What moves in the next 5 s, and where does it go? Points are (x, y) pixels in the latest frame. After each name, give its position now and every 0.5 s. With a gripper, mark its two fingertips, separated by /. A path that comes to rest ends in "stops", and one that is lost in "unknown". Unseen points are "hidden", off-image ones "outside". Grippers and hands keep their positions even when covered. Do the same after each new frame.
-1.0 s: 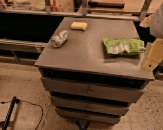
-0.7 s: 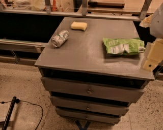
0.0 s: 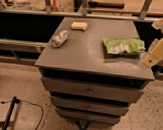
robot gripper with yellow fingers: (142, 67)/(140, 63) (139, 61)/(138, 59) (135, 56)/(134, 54) (127, 58)/(127, 56) (121, 62)/(121, 60) (126, 60)/(125, 57) (132, 57)/(131, 55) (125, 65)/(123, 62) (127, 69)/(125, 66) (150, 86)/(148, 83) outside

